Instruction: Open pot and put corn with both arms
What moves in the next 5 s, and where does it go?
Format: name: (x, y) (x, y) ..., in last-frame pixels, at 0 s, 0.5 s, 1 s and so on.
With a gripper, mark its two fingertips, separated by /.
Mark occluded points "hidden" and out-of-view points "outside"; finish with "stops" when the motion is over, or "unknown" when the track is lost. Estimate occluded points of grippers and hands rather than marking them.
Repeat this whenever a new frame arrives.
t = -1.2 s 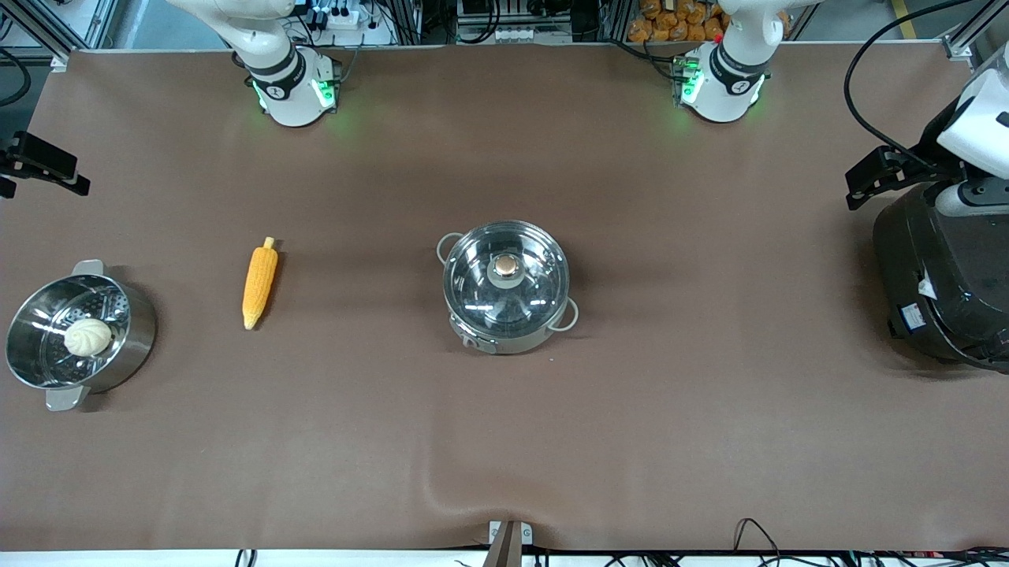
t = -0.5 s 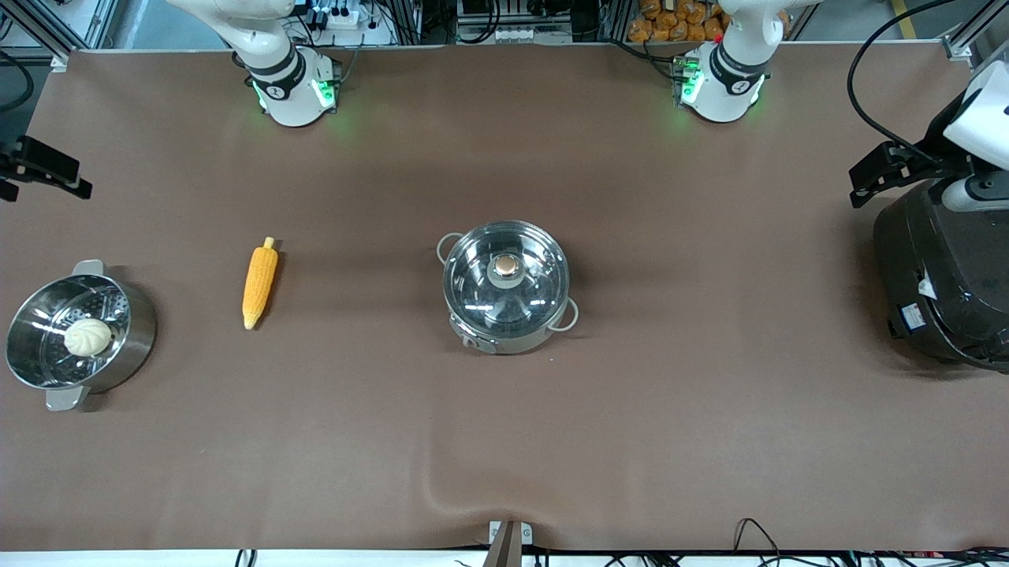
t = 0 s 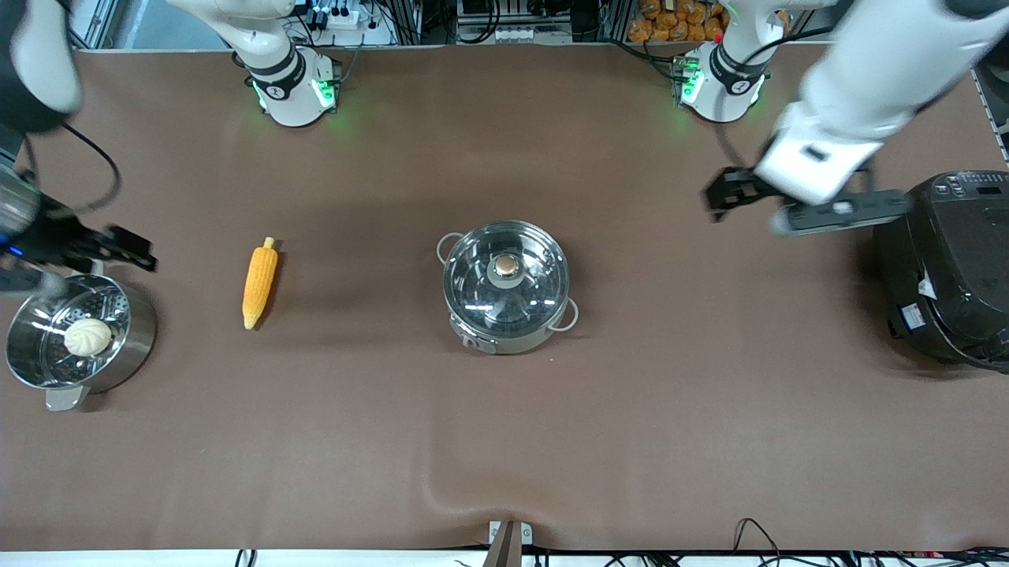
yellow corn cob: (260, 283) (260, 283) (260, 283) (260, 283) (257, 284) (246, 285) (236, 286) (244, 288) (251, 287) (325, 264) (447, 256)
glass pot lid: (506, 277) (506, 277) (506, 277) (506, 277) (506, 277) (506, 277) (506, 277) (506, 277) (532, 275) (662, 295) (739, 320)
robot's left gripper: (714, 217)/(777, 208) (568, 238)/(620, 218) (511, 252)/(558, 232) (488, 267)/(533, 250) (485, 270)/(529, 254) (488, 273)/(528, 257) (488, 277)/(524, 264) (494, 277)/(517, 268) (511, 279)/(536, 270) (659, 298)/(688, 288) (746, 327)/(773, 319)
robot's right gripper: (96, 270)/(154, 268) (175, 290)/(221, 289) (223, 288)/(262, 288) (237, 278)/(274, 278) (249, 275)/(268, 275) (218, 272)/(237, 272) (221, 276)/(242, 276) (247, 277)/(267, 278) (248, 275)/(265, 277) (308, 258)/(326, 261) (444, 229)/(462, 232)

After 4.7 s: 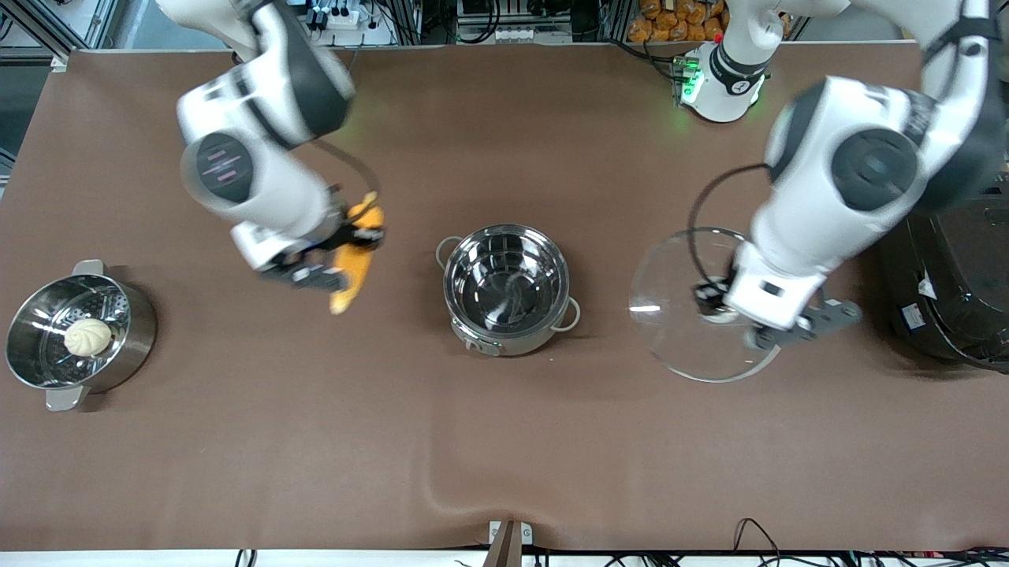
yellow corn cob: (356, 255) (486, 257) (511, 281) (508, 283) stops
glass pot lid: (709, 304) (752, 327) (736, 323) stops
robot's left gripper: (704, 310)/(734, 300) (751, 335)/(777, 327) (735, 328)/(756, 321) (729, 321)/(751, 314) (754, 338)/(797, 324) (813, 320)/(865, 301) (832, 285)/(889, 266) (833, 262)/(894, 246) (828, 224)/(891, 210) (823, 209)/(885, 197) (824, 206)/(887, 196)
robot's right gripper: (350, 243)/(368, 245) (482, 242)/(499, 245) (507, 265)/(523, 269) (492, 269)/(526, 278) (428, 276)/(475, 288) (251, 286)/(303, 293) (128, 245)/(189, 254) (89, 218)/(155, 221) (46, 207)/(113, 212) (41, 229)/(107, 236) (48, 224)/(113, 231)

